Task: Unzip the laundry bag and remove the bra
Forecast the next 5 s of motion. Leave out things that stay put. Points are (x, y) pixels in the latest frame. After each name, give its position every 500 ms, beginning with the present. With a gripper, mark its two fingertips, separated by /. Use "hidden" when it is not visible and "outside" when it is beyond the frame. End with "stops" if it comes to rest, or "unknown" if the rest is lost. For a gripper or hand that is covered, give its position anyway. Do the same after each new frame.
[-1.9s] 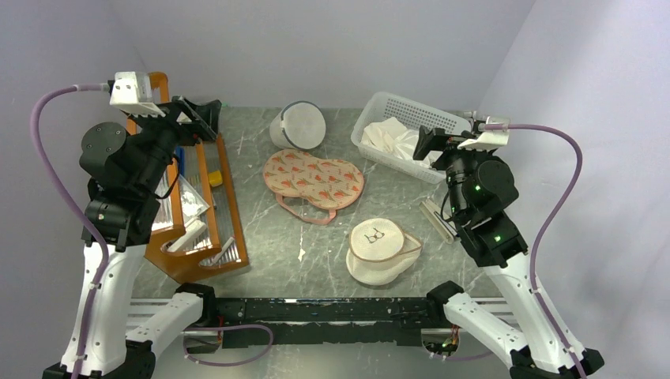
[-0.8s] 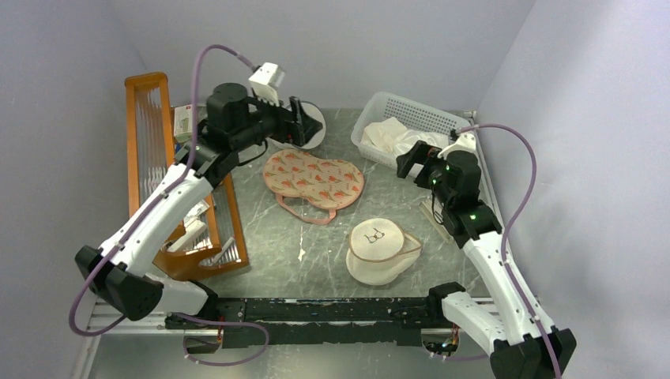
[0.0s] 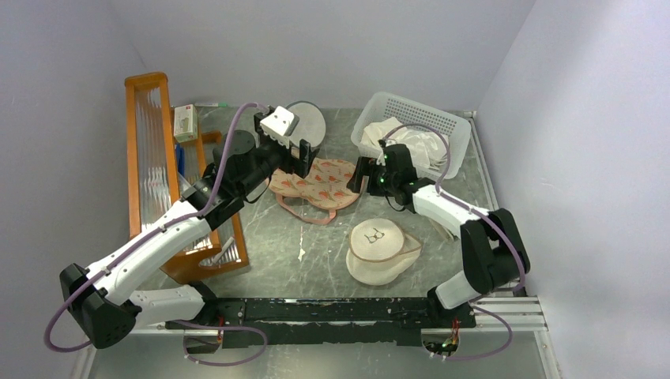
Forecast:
peach floral laundry bag: (313, 181) (313, 181) (293, 194) (288, 197) (288, 197) (288, 197) (289, 197) (291, 194) (312, 182) (321, 201) (320, 208)
robot's left gripper: (291, 130)/(318, 148) (288, 131)/(316, 149) (284, 130)/(312, 147) (277, 127)/(307, 144) (298, 149)/(326, 156) (289, 185)/(316, 184) (288, 188)/(314, 189) (302, 188)/(308, 188) (322, 167)/(324, 168) (311, 171)/(321, 189) (317, 168)/(331, 191)
robot's right gripper: (348, 185)/(371, 187) (348, 183)/(360, 184) (302, 237)/(316, 231) (328, 204)/(351, 202) (346, 191)/(371, 191) (354, 190)/(380, 189) (362, 191)/(389, 189) (361, 192)/(388, 190) (351, 193)/(377, 191) (355, 191)/(381, 189) (356, 199)/(383, 197)

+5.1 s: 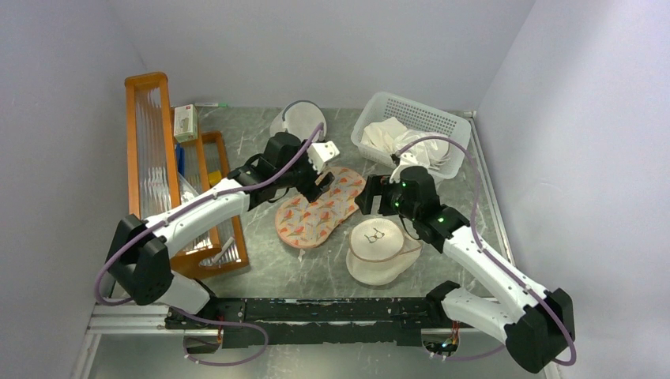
peach floral laundry bag: (319, 208) (319, 208) (318, 208) (289, 216) (286, 217) (286, 217) (286, 217) (286, 217) (292, 215) stops
robot's left gripper: (317, 168)/(330, 190) (319, 163)/(336, 187) (314, 154)/(333, 178) (310, 153)/(330, 176) (305, 173)/(325, 194) (325, 187)/(343, 207) (324, 202)/(339, 218) (322, 211)/(328, 218) (329, 207)/(329, 207) (331, 199)/(331, 199) (331, 200)/(331, 200)
robot's right gripper: (357, 198)/(383, 196) (360, 202)/(383, 203) (348, 200)/(368, 198) (321, 202)/(340, 200) (345, 187)/(368, 187) (344, 185)/(366, 184) (357, 185)/(381, 183) (363, 205)/(387, 202) (352, 217)/(362, 215) (344, 216)/(351, 212) (340, 209)/(346, 204)

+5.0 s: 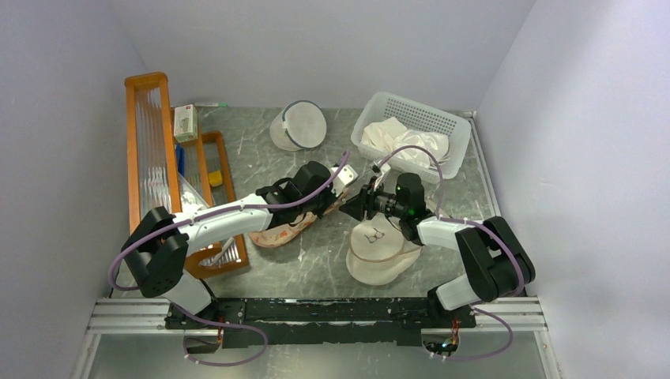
peach floral laundry bag: (294, 215) (294, 215) (294, 215) (295, 216) (301, 216) (302, 219) (303, 223) (304, 223) (311, 218) (319, 196) (316, 195)
robot's left gripper: (331, 200)/(331, 200) (331, 200)/(331, 200) (331, 200)/(331, 200) (331, 200)/(331, 200) (330, 199)/(335, 206) (334, 205)/(346, 226) (346, 217)/(353, 232) (346, 221)/(346, 221) (352, 229)/(352, 229) (334, 200)/(340, 211) (336, 207)/(345, 223)
robot's right gripper: (340, 207)/(345, 202) (339, 206)/(343, 202) (340, 203)/(341, 202) (347, 198)/(348, 198) (355, 201)/(356, 200) (352, 219)/(353, 218) (348, 221)/(349, 221) (350, 222)/(351, 221) (364, 213)/(365, 213) (359, 218)/(359, 218) (345, 227)/(345, 226)

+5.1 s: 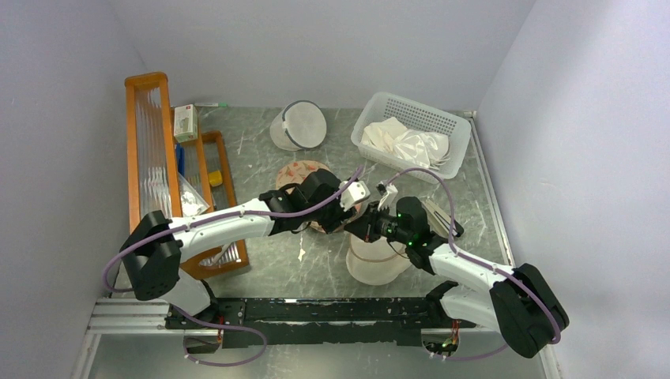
peach floral laundry bag: (315, 196) (313, 197) (314, 197) (314, 197) (310, 203) (307, 207) (308, 206) (316, 206) (317, 205) (318, 211) (319, 211)
robot's left gripper: (336, 205)/(345, 222) (339, 218)/(342, 225) (338, 218)/(338, 218) (337, 217)/(337, 217) (335, 214)/(342, 231) (336, 216)/(341, 228) (338, 222)/(338, 222) (339, 219)/(339, 219) (337, 217)/(338, 221) (334, 206)/(342, 224) (334, 216)/(339, 228)
robot's right gripper: (345, 226)/(346, 226) (344, 227)/(345, 226) (350, 219)/(351, 218) (359, 202)/(360, 202) (347, 214)/(348, 214) (338, 227)/(339, 226) (338, 224)/(339, 224) (348, 210)/(349, 210) (341, 203)/(342, 203) (337, 218)/(338, 218) (336, 218)/(337, 218)

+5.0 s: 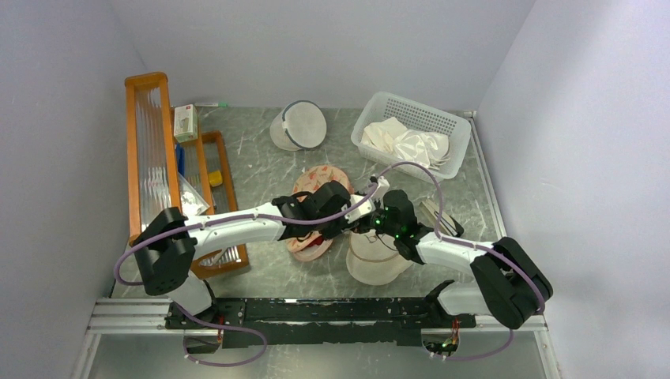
peach floral laundry bag: (318, 211) (323, 207) (328, 203) (324, 209) (316, 220) (315, 219) (313, 216) (319, 201) (311, 198) stops
robot's left gripper: (334, 215)/(340, 229) (335, 217)/(335, 217) (334, 214)/(334, 214) (328, 209)/(336, 228) (335, 212)/(344, 232) (337, 219)/(338, 223) (335, 211)/(335, 211) (326, 206)/(329, 211) (331, 199)/(340, 215) (334, 216)/(335, 219) (330, 205)/(330, 205)
robot's right gripper: (336, 218)/(337, 218) (340, 216)/(341, 216) (361, 203)/(362, 203) (361, 203)/(362, 203) (344, 218)/(345, 218) (343, 222)/(344, 222) (365, 206)/(366, 206) (362, 213)/(363, 212) (342, 222)/(343, 222) (341, 219)/(342, 219) (363, 206)/(364, 206)

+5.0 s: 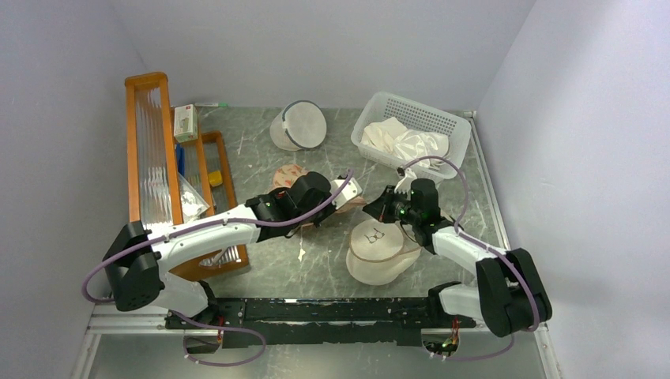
peach floral laundry bag: (314, 198) (307, 203) (311, 210) stops
cream round mesh bag: (381, 251) (381, 251) (381, 251) (381, 252) (378, 259) stops
robot's left gripper: (328, 203)/(328, 203) (325, 201)/(325, 201) (326, 197)/(335, 213) (319, 181)/(337, 208) (316, 121)/(346, 146) (273, 124)/(307, 143) (239, 117)/(278, 128) (229, 114)/(268, 123) (226, 114)/(265, 121) stops
robot's right gripper: (364, 208)/(365, 208) (354, 204)/(355, 204) (359, 201)/(370, 202) (363, 221)/(382, 225) (371, 236)/(390, 243) (346, 226)/(369, 219) (325, 239)/(342, 221) (320, 245)/(332, 226) (315, 241)/(323, 228) (315, 229)/(316, 228) (335, 186)/(336, 186)

